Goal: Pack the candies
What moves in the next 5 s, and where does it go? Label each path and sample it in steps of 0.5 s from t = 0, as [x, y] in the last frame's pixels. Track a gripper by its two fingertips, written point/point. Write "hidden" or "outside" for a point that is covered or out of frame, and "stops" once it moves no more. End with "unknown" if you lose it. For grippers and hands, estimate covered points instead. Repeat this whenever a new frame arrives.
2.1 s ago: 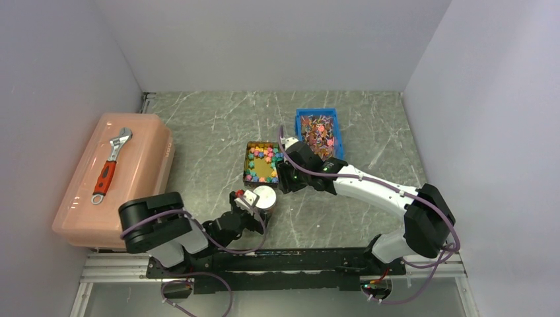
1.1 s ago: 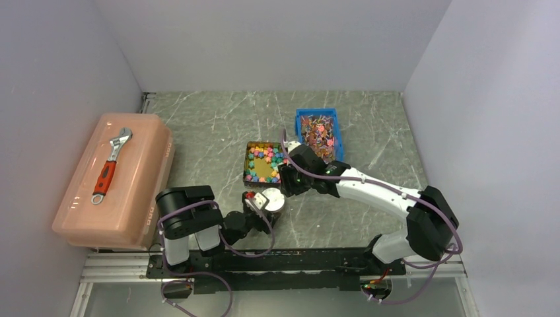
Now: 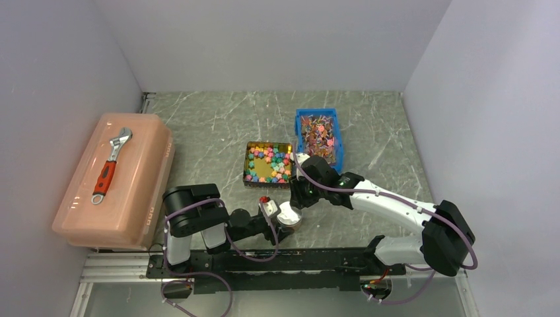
round jar with silver lid: [290, 216] [290, 217] [290, 219] [289, 218] [279, 203] [281, 205] [283, 208] [285, 209] stops
robot's left gripper: [285, 213]/[294, 231] [285, 213]/[294, 231] [285, 214]/[294, 232] [285, 214]/[294, 232] [273, 200]/[287, 215] [272, 201]/[286, 215] [277, 206]/[289, 221] stops
robot's right gripper: [291, 204]/[296, 201] [293, 203]/[295, 202] [295, 206]/[296, 206] [297, 209]/[298, 209] [302, 238]/[303, 237] [297, 214]/[304, 212] [289, 191]/[297, 189] [286, 191]/[291, 189] [288, 196]/[291, 195] [293, 200]/[294, 200] [295, 217]/[296, 217]

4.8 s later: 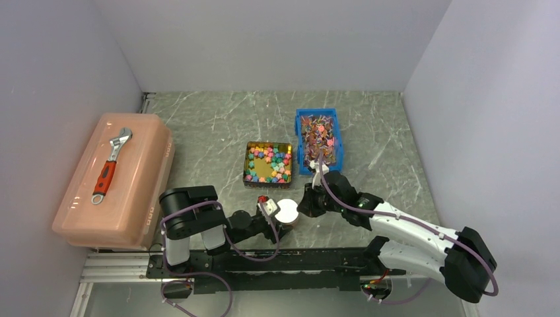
round jar with silver lid: [287, 214] [284, 209] [283, 207] [283, 207] [283, 207] [283, 207] [284, 210] [280, 202] stops
robot's left gripper: [281, 209]/[292, 226] [277, 204]/[290, 220] [277, 204]/[290, 219] [277, 204]/[289, 219] [277, 204]/[289, 219] [276, 204]/[289, 219] [278, 206]/[290, 222] [274, 200]/[288, 214] [271, 198]/[285, 211] stops
robot's right gripper: [297, 209]/[298, 209] [298, 227]/[299, 226] [292, 205]/[298, 203] [287, 191]/[292, 189] [284, 193]/[287, 192] [286, 194]/[287, 193] [289, 198]/[290, 198] [297, 218]/[298, 218] [302, 219]/[304, 218] [301, 217]/[305, 216] [301, 215]/[306, 212]

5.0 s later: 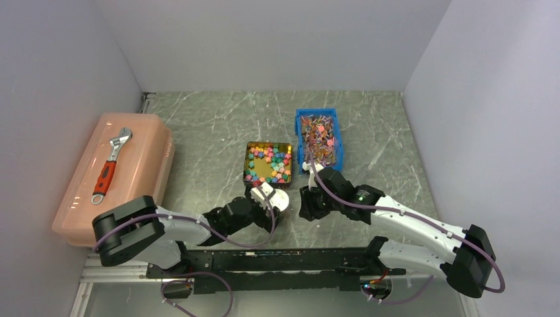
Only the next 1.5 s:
robot's left gripper: [267, 199]/[284, 216] [259, 195]/[278, 212] [242, 162]/[266, 176] [207, 147]/[235, 157]
robot's right gripper: [300, 214]/[306, 211] [294, 203]/[306, 197] [295, 180]/[315, 170] [325, 145]/[351, 145]

